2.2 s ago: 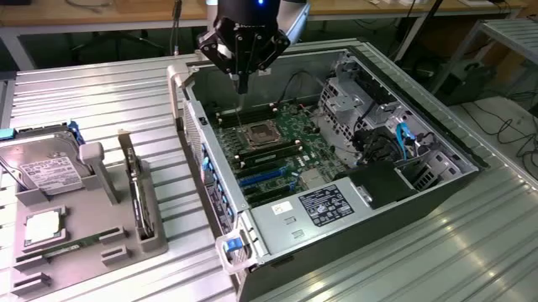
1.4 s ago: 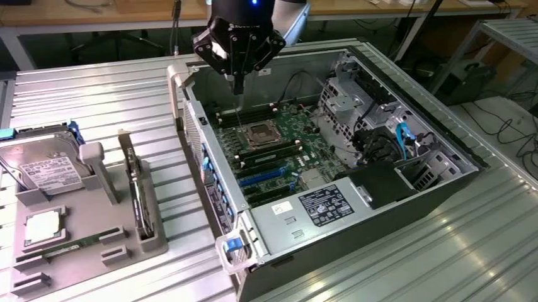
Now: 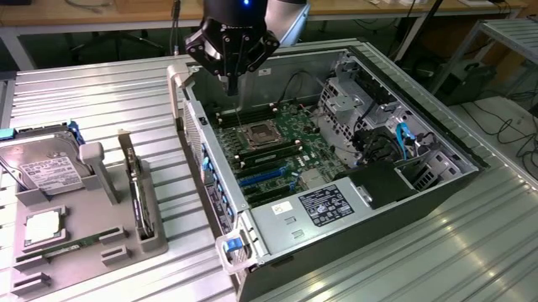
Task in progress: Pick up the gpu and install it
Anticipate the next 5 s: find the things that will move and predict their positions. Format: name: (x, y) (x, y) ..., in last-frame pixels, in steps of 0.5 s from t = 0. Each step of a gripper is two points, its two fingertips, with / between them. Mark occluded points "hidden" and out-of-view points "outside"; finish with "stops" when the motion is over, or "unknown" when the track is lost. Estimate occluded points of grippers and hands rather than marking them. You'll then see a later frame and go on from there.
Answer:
gripper: (231, 92)/(231, 92) (229, 93)/(228, 93) (225, 93)/(225, 93) (223, 94)/(223, 94) (221, 94)/(221, 94) (220, 94)/(219, 94) (218, 95)/(217, 95) (216, 95)/(216, 95) (214, 96)/(214, 96) (212, 96)/(212, 96) (210, 97)/(210, 97)

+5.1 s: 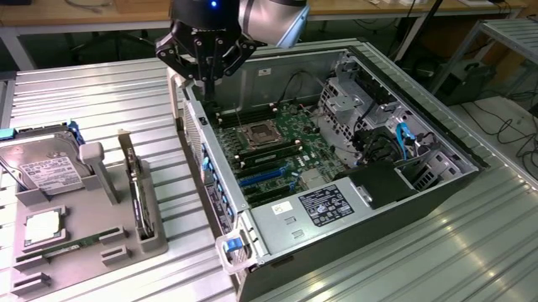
gripper: (210, 97)/(209, 97) (207, 97)/(207, 97) (205, 98)/(205, 98) (203, 98)/(203, 98) (201, 99)/(200, 99) (186, 102)/(186, 102) (171, 105)/(171, 106) (169, 106)/(168, 106) (166, 107)/(166, 107) (163, 107)/(163, 107) (159, 108)/(159, 108)

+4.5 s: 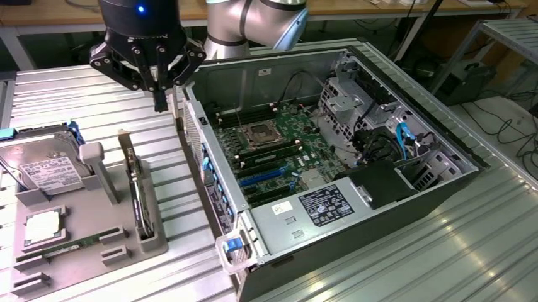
gripper: (163, 107)/(163, 107) (159, 108)/(159, 108) (155, 109)/(155, 109) (152, 110)/(152, 110) (150, 110)/(149, 111) (147, 111)/(146, 111) (143, 112)/(143, 112) (141, 112)/(140, 112) (137, 113)/(137, 113) (135, 114)/(134, 114) (132, 114)/(131, 115)

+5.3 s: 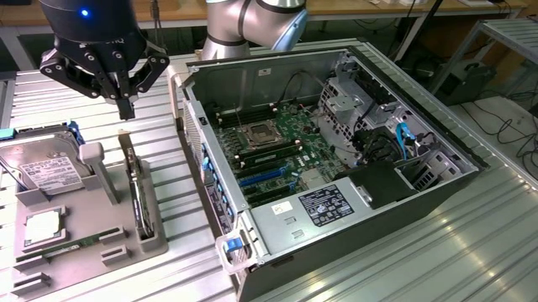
gripper: (130, 115)/(129, 115) (126, 116)/(125, 116) (123, 116)/(122, 117) (119, 117)/(118, 118) (115, 118)/(114, 118) (111, 119)/(111, 119) (110, 119)/(110, 119) (110, 119)/(110, 119) (110, 119)/(110, 119) (120, 118)/(100, 121) (130, 115)/(88, 121)

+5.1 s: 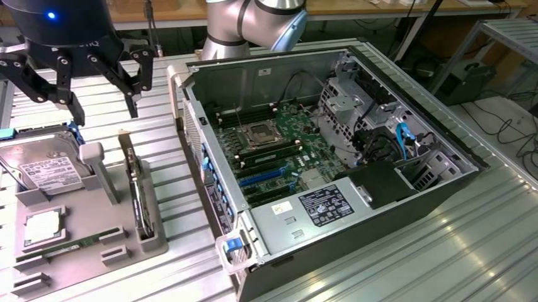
gripper: (131, 114)/(86, 121) (133, 118)/(86, 125) (134, 122)/(86, 129) (134, 123)/(87, 131) (135, 123)/(87, 131) (135, 125)/(87, 132) (136, 127)/(88, 135) (137, 131)/(90, 138) (137, 133)/(91, 141) (138, 137)/(93, 145) (139, 140)/(94, 148)

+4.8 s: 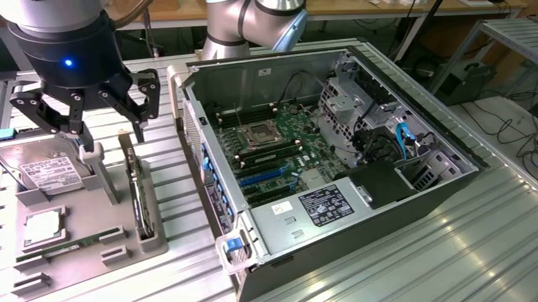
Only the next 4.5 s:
gripper: (139, 139)/(94, 147) (140, 142)/(95, 150) (141, 146)/(97, 154) (142, 150)/(99, 158) (143, 153)/(100, 161) (144, 157)/(102, 165) (145, 161)/(104, 169) (146, 163)/(105, 171) (147, 166)/(107, 175) (148, 168)/(108, 177)

